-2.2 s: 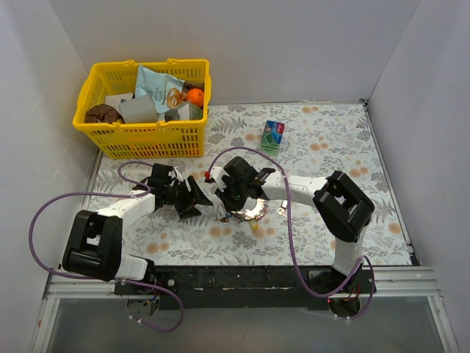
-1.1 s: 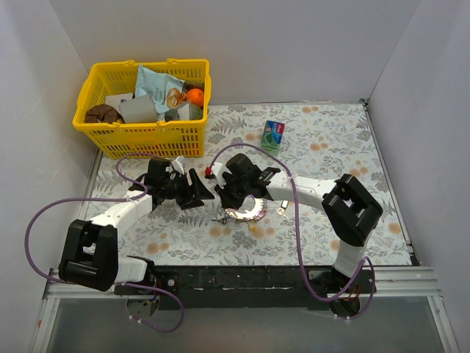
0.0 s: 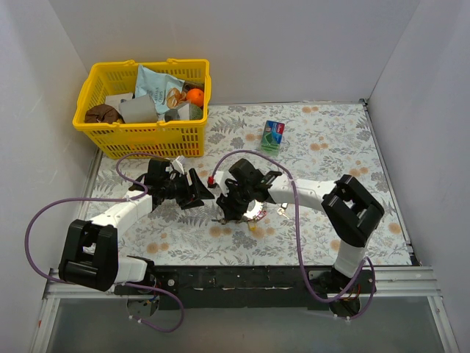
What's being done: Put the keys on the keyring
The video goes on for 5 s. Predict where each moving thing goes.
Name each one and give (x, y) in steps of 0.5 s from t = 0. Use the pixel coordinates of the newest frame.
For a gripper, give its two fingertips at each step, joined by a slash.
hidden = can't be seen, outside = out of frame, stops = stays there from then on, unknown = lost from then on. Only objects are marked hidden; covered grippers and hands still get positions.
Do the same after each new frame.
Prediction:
large metal keyring with tags: (247, 208) (247, 208) (245, 208) (243, 206) (240, 200) (234, 195) (229, 196) (228, 196) (229, 196) (231, 194) (232, 187)
robot's left gripper: (204, 203)/(213, 196) (204, 203)/(214, 196) (204, 203)/(214, 196) (204, 201)/(214, 195) (205, 180)/(215, 176) (209, 176)/(217, 172) (220, 180)/(226, 178) (223, 180)/(228, 179) (226, 179)/(227, 179) (227, 174)/(228, 174) (228, 169)/(229, 169)
robot's right gripper: (225, 219)/(228, 210) (225, 217)/(227, 211) (226, 213)/(226, 213) (225, 210)/(225, 210) (225, 188)/(225, 188) (227, 179)/(227, 179) (227, 178)/(227, 178) (227, 179)/(227, 179) (228, 180)/(228, 180) (231, 174)/(234, 170) (240, 168)/(247, 157)

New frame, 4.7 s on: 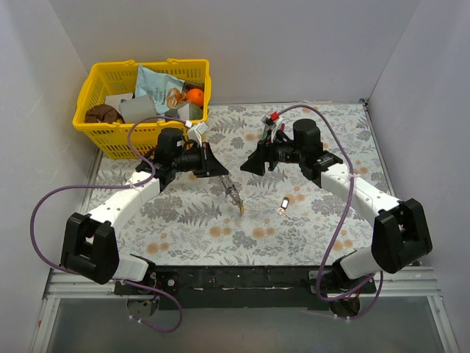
large metal keyring with tags: (232, 191) (233, 185) (237, 184) (241, 184) (240, 183) (240, 183) (239, 185) (239, 190) (244, 189) stops
robot's left gripper: (228, 172)/(229, 172) (229, 165)/(230, 165) (236, 163)/(236, 164) (237, 161)/(237, 162) (236, 164)/(237, 166) (235, 158)/(239, 169) (236, 166)/(238, 178) (240, 168)/(240, 175) (242, 168)/(242, 173) stops
robot's right gripper: (240, 167)/(247, 158) (239, 168)/(243, 157) (239, 165)/(239, 158) (238, 164)/(238, 163) (237, 168)/(237, 168) (240, 171)/(240, 171) (246, 167)/(246, 167) (246, 171)/(246, 171) stops

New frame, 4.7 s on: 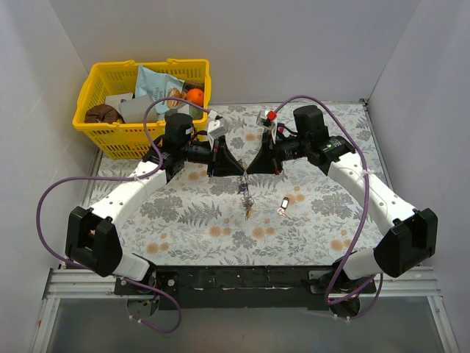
large metal keyring with tags: (245, 188) (243, 189) (243, 188) (243, 186) (238, 186) (234, 187) (233, 188) (234, 199) (230, 213) (231, 222) (231, 230)
robot's left gripper: (244, 171)/(244, 173) (245, 170)/(246, 172) (245, 170)/(245, 171) (241, 171)/(242, 172) (236, 170)/(236, 172) (232, 172)/(232, 173) (232, 174)/(232, 176) (232, 189)/(232, 191) (230, 199)/(230, 200) (229, 218)/(229, 220) (225, 216)/(225, 218)
robot's right gripper: (246, 171)/(246, 171) (246, 171)/(246, 171) (245, 171)/(247, 164) (254, 163)/(261, 146) (262, 158)/(269, 144) (262, 159)/(268, 146) (262, 160)/(270, 147) (264, 175)/(274, 166) (267, 188)/(279, 179) (270, 195)/(283, 188) (278, 194)/(294, 188)

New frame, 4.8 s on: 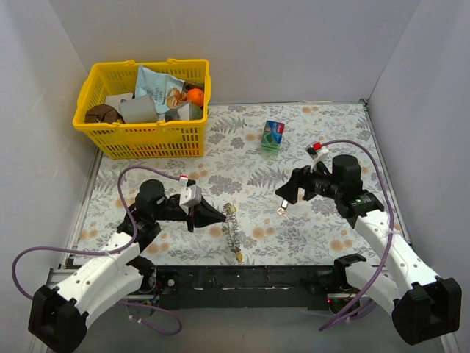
key with black tag: (283, 207) (283, 207) (283, 207) (283, 207) (283, 207) (283, 207) (283, 207) (282, 207) (280, 203) (278, 196) (273, 201)
robot's right gripper: (276, 191)/(292, 183) (281, 202)/(298, 197) (283, 203)/(301, 200) (287, 204)/(305, 202) (287, 208)/(298, 209) (283, 210)/(291, 211) (281, 209)/(285, 209) (283, 209)/(283, 209) (283, 202)/(283, 202) (281, 190)/(281, 190) (277, 190)/(277, 190)

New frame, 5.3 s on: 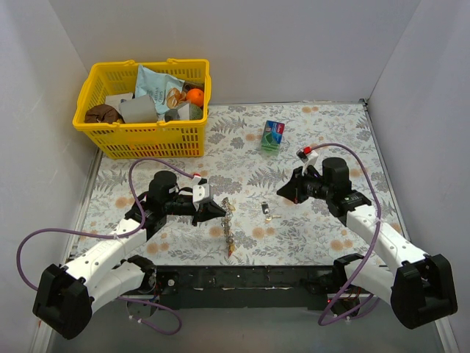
key with black tag: (267, 211) (267, 211) (267, 211) (266, 211) (266, 211) (266, 211) (266, 208) (263, 202) (258, 199) (253, 201) (247, 207)
robot's right gripper: (277, 191)/(277, 191) (268, 208)/(276, 204) (266, 214)/(274, 212) (265, 213)/(269, 212) (266, 213)/(267, 212) (266, 214)/(266, 214) (268, 206)/(268, 206) (264, 193)/(264, 193) (259, 191)/(259, 191) (256, 197)/(256, 197) (248, 203)/(248, 203)

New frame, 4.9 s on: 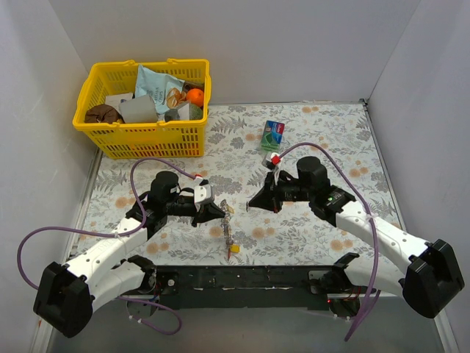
key with black tag: (248, 207) (240, 212) (235, 215) (233, 217) (231, 217) (229, 218) stops
robot's right gripper: (248, 203)/(248, 203) (241, 207)/(241, 207) (236, 212)/(236, 212) (233, 216)/(233, 216) (231, 214)/(231, 214) (229, 214)/(229, 214) (228, 212)/(228, 212) (228, 211)/(228, 211) (230, 213)/(230, 213) (230, 217)/(232, 210) (237, 220)/(243, 200)

